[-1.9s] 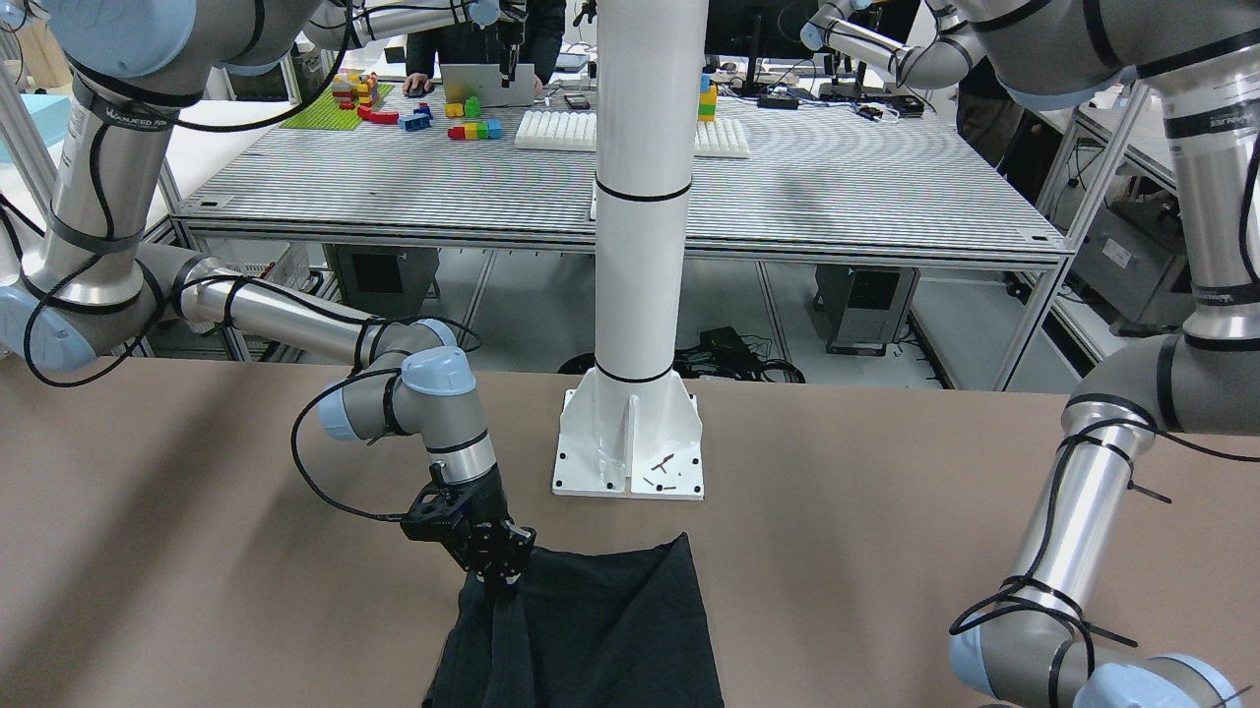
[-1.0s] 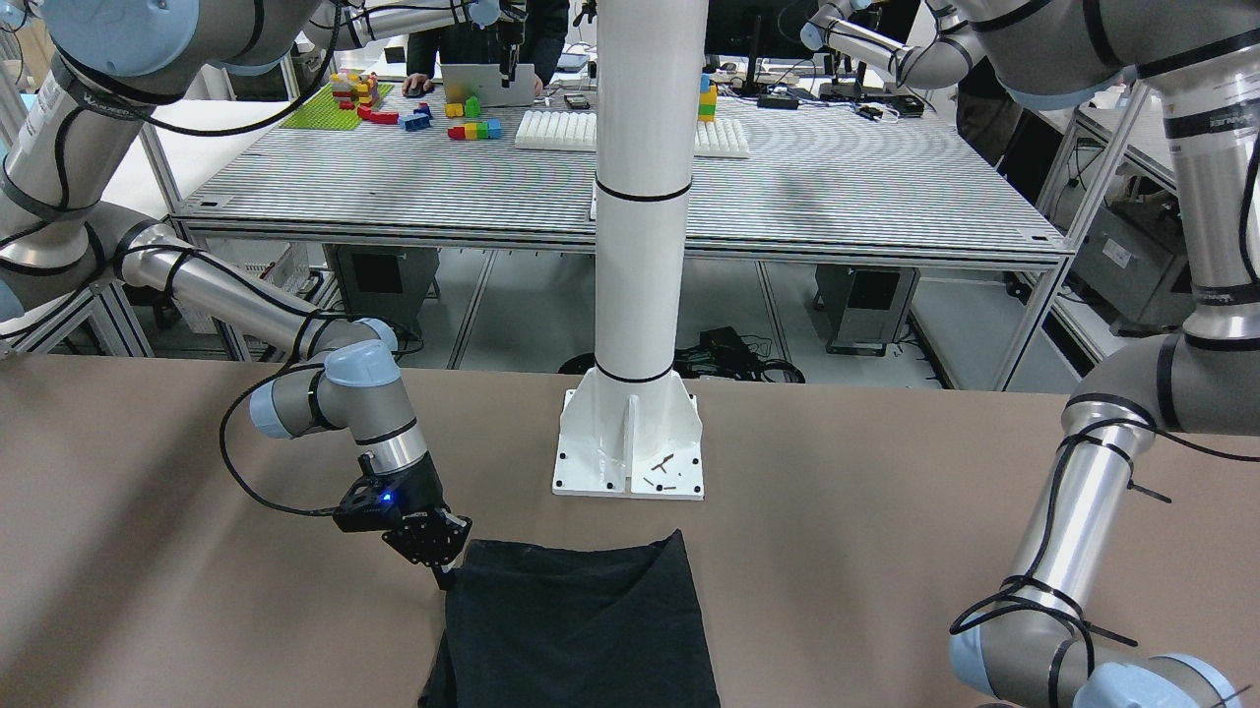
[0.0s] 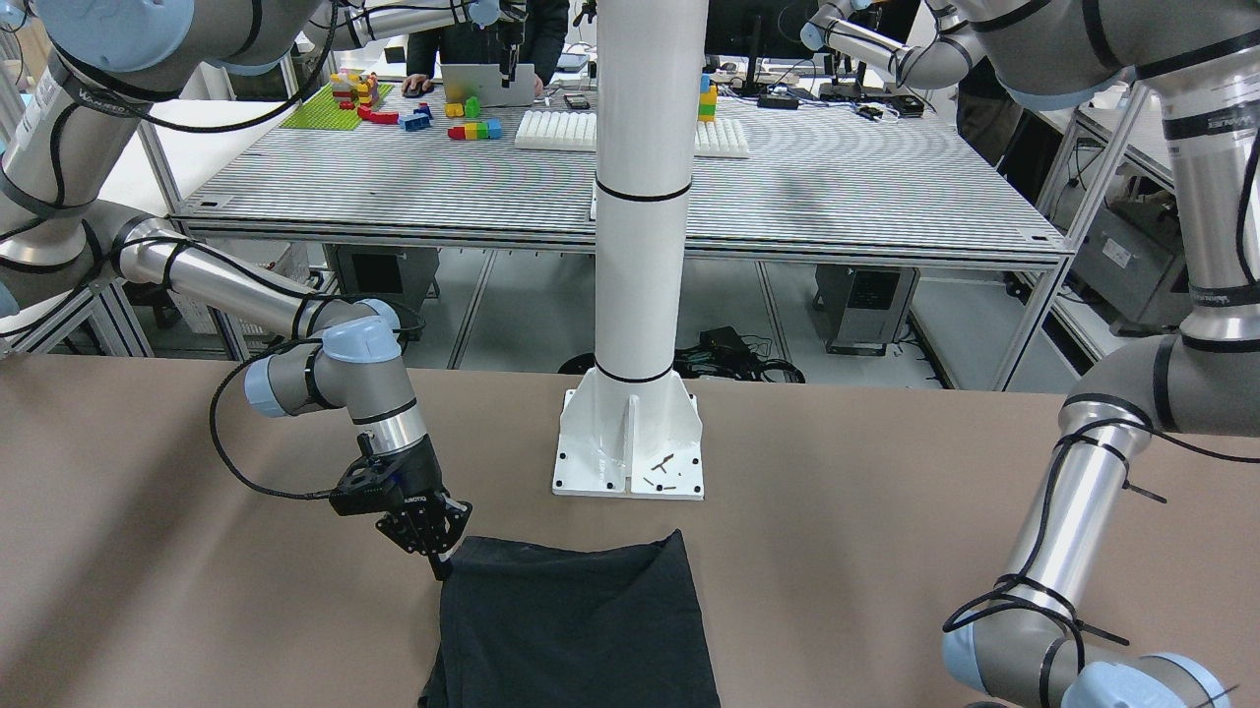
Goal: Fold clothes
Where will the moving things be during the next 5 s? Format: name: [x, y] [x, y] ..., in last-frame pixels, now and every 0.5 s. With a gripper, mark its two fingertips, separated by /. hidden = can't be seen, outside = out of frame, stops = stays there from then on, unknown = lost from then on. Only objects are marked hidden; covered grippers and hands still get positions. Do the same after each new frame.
left gripper: [437, 574]/[445, 574] [422, 581]/[449, 579] [434, 584]/[485, 581] [442, 584]/[494, 584] [450, 584]/[503, 587] stops
right gripper: outside outside outside outside outside [695, 576]/[744, 586] [646, 550]/[688, 566] [640, 546]/[672, 560] [645, 547]/[665, 557] [649, 549]/[658, 555] [661, 531]/[669, 537]

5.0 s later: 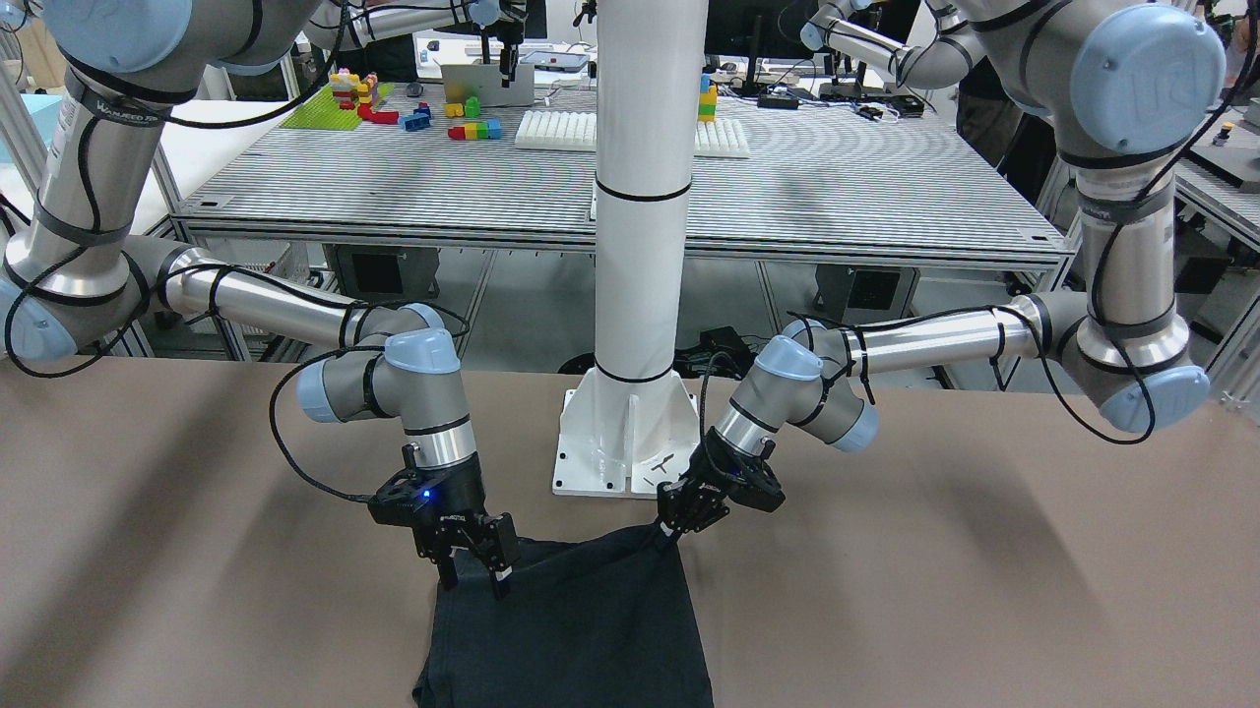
black garment: [569, 625] [572, 625] [574, 625] [576, 626] [579, 626] [582, 627] [586, 624] [590, 615] [593, 604] [588, 639] [590, 674]
left gripper: [449, 586]/[500, 596] [455, 573]/[500, 586] [467, 569]/[508, 586] [478, 570]/[513, 588] [488, 576]/[512, 588] [498, 581]/[510, 588] [508, 568]/[518, 574] [514, 547]/[523, 551] [518, 525]/[528, 527] [499, 584]/[510, 587] [477, 665]/[490, 667]
right gripper: [661, 531]/[669, 537] [668, 529]/[676, 535] [669, 529]/[677, 535] [669, 529]/[677, 535] [669, 529]/[677, 535] [669, 529]/[677, 535] [665, 515]/[673, 521] [680, 515]/[688, 521] [700, 520]/[709, 525] [720, 608]/[730, 613] [730, 678]/[740, 682]

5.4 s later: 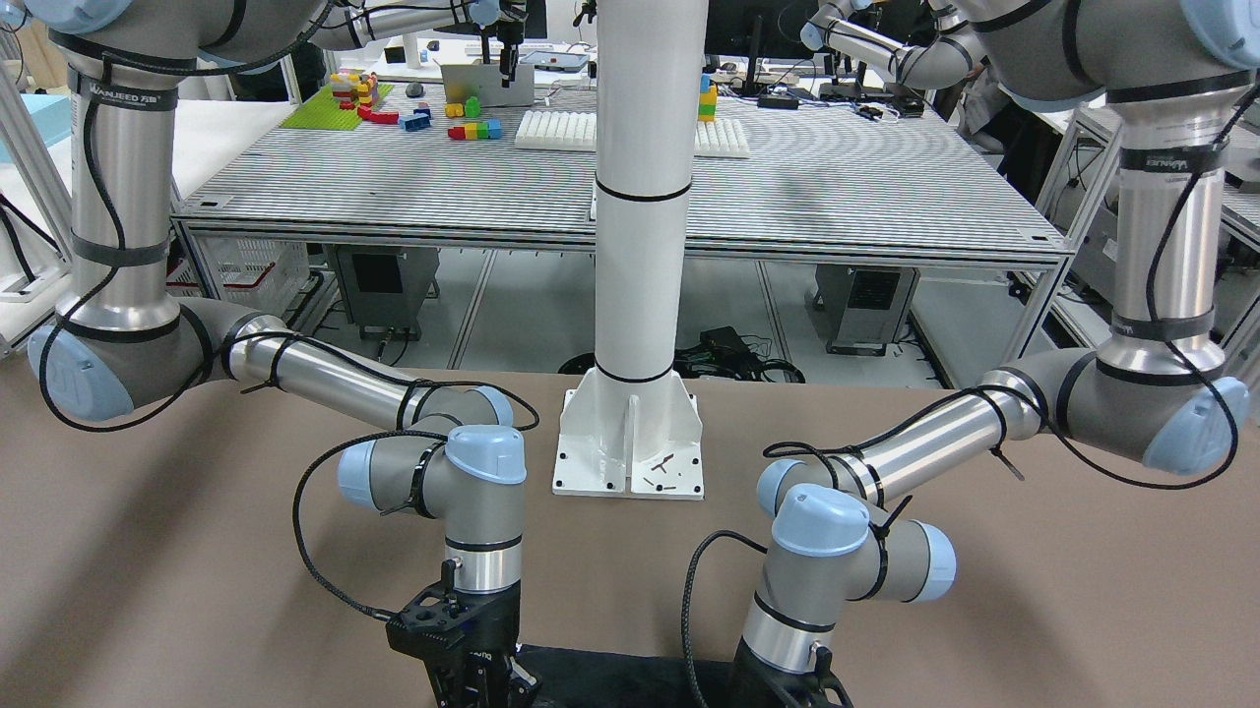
left gripper: [469, 706]/[484, 706] [474, 704]/[526, 706] [489, 700]/[541, 705] [511, 695]/[536, 699] [524, 692]/[533, 696] outside outside outside outside outside outside

